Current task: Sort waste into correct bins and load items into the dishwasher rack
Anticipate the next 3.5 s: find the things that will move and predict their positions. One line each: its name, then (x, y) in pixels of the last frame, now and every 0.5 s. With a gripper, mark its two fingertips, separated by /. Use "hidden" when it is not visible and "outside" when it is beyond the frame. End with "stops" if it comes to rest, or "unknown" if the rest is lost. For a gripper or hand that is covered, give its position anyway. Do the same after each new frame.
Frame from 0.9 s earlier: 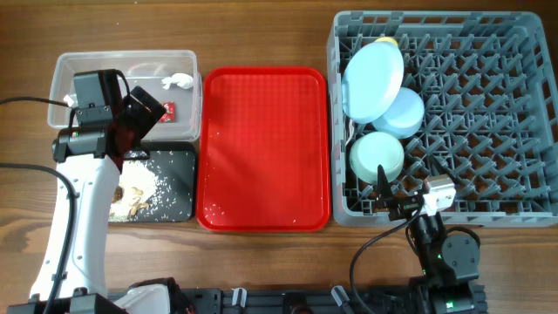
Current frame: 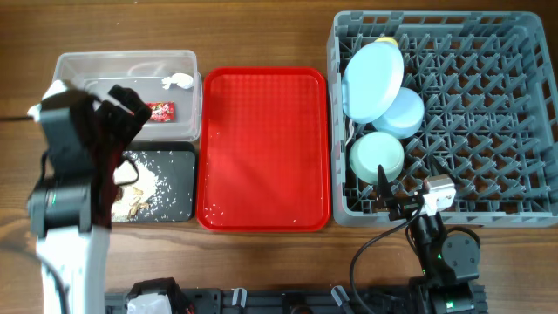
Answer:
robot's left gripper: (100, 129)/(132, 92) (112, 195)/(144, 161) (123, 168)/(152, 152) (135, 172)/(174, 162) (135, 168)/(182, 165) stops

